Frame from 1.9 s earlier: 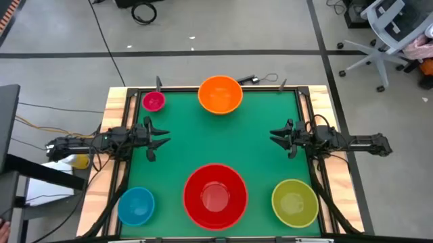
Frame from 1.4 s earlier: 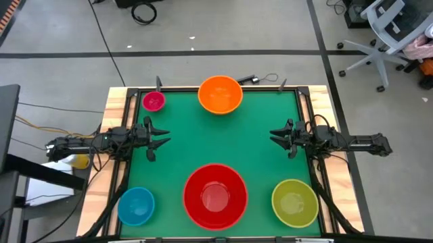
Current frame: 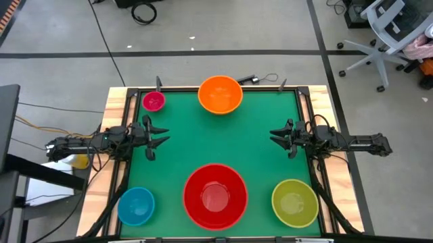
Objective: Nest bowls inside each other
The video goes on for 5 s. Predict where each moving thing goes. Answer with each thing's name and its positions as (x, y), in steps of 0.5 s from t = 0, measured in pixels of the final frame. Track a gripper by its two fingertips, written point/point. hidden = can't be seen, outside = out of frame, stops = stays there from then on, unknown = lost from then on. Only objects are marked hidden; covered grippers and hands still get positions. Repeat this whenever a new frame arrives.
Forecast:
orange bowl: (220, 95) (220, 95) (220, 95) (220, 95) (220, 95) (220, 95) (220, 95) (220, 95) (223, 97) (224, 123) (226, 156)
robot's left gripper: (169, 131)/(170, 137) (164, 122)/(165, 128) (157, 114)/(160, 120) (162, 116)/(165, 122) (167, 113)/(170, 119) (171, 104)/(175, 108) (177, 105)/(180, 110) stops
robot's right gripper: (271, 137)/(270, 132) (273, 126)/(273, 122) (292, 104)/(291, 102) (287, 107)/(287, 104) (274, 111)/(276, 108) (261, 103)/(265, 102) (242, 91)/(251, 89) (234, 92)/(243, 89) (236, 96)/(240, 93) (240, 89)/(240, 89) (235, 127)/(235, 127)

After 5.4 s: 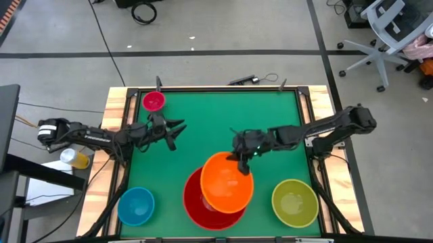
large red bowl: (215, 196) (220, 192) stops
lime green bowl: (295, 203) (295, 203) (295, 203) (295, 203) (290, 201) (268, 193) (245, 185) (227, 186) (224, 185) stops
robot's left gripper: (185, 121)/(187, 126) (185, 141)/(185, 147) (184, 146)/(185, 152) (184, 144)/(185, 150) (183, 144)/(185, 149) (183, 142)/(185, 147) (183, 141)/(185, 146) (181, 139)/(183, 144) (180, 140)/(183, 144) (180, 129)/(183, 135) (153, 178)/(153, 184)
robot's right gripper: (226, 159)/(226, 158) (223, 165)/(224, 161) (236, 160)/(237, 153) (285, 181)/(286, 174) (294, 186)/(296, 178) (283, 190)/(283, 189) (256, 166)/(256, 165) (232, 170)/(232, 168) (229, 166)/(232, 160) (235, 147)/(238, 139) (234, 158)/(237, 150)

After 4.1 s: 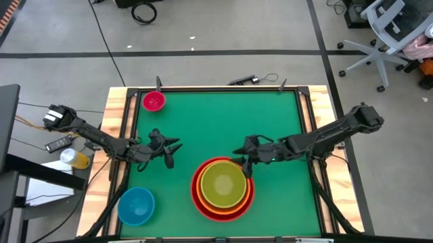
large red bowl: (222, 189) (222, 189) (222, 189) (222, 189) (222, 189) (222, 189) (222, 189) (222, 189) (222, 189) (221, 195) (220, 202)
orange bowl: (223, 188) (223, 188) (223, 188) (223, 188) (223, 188) (223, 188) (223, 188) (222, 187) (222, 187) (221, 193) (220, 200)
lime green bowl: (223, 184) (223, 185) (223, 186) (223, 186) (223, 186) (223, 186) (223, 186) (221, 186) (221, 186) (220, 192) (220, 199)
blue bowl: (136, 207) (136, 207) (136, 207) (153, 199) (170, 192) (192, 186) (220, 184) (221, 181) (220, 181) (220, 187) (220, 193)
robot's left gripper: (180, 140)/(183, 144) (176, 130)/(180, 135) (145, 184)/(146, 189) (142, 190)/(143, 194) (160, 188)/(160, 188) (197, 161)/(197, 162) (222, 166)/(221, 169) (219, 155)/(218, 164) (203, 133)/(205, 141) (182, 123)/(186, 130) (168, 121)/(173, 127)
robot's right gripper: (230, 161)/(232, 154) (234, 149)/(237, 142) (233, 159)/(236, 152) (233, 160)/(236, 152) (239, 158)/(241, 150) (250, 144)/(252, 137) (252, 135)/(256, 129) (252, 134)/(257, 127) (240, 150)/(244, 143) (227, 176)/(228, 167) (230, 178)/(229, 169)

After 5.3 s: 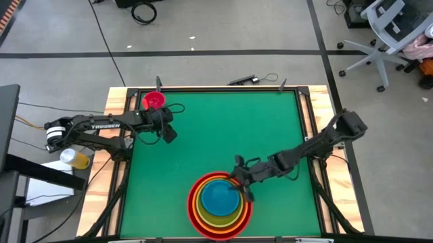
small pink bowl: (154, 101) (154, 101) (154, 101) hidden (193, 139) (199, 150) (208, 163) (217, 172) (227, 182) (226, 192) (221, 195)
robot's left gripper: (166, 121)/(171, 126) (160, 112)/(166, 118) (156, 105)/(160, 108) (160, 111)/(161, 113) (186, 135)/(186, 136) (199, 159)/(199, 160) (197, 178)/(196, 178) (206, 188)/(206, 188) (211, 176)/(205, 184) (210, 165)/(204, 176) (207, 151)/(205, 162)
robot's right gripper: (227, 190)/(225, 181) (226, 169)/(227, 159) (228, 163)/(229, 154) (228, 162)/(230, 153) (228, 144)/(232, 137) (221, 152)/(221, 142) (224, 170)/(220, 159) (231, 186)/(226, 178) (238, 192)/(237, 191) (237, 201)/(235, 197) (235, 193)/(232, 181)

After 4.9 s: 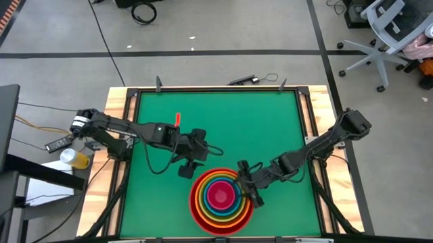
robot's left gripper: (207, 154)/(204, 165) (201, 134)/(201, 142) (188, 127)/(190, 134) (175, 127)/(175, 129) (169, 128)/(169, 129) (167, 130)/(167, 130) (166, 125)/(166, 125) (167, 127)/(167, 127) stops
robot's right gripper: (235, 198)/(231, 186) (244, 150)/(247, 140) (254, 147)/(254, 147) (265, 141)/(265, 141) (264, 137)/(264, 137) (271, 140)/(271, 140) (271, 144)/(271, 144) stops

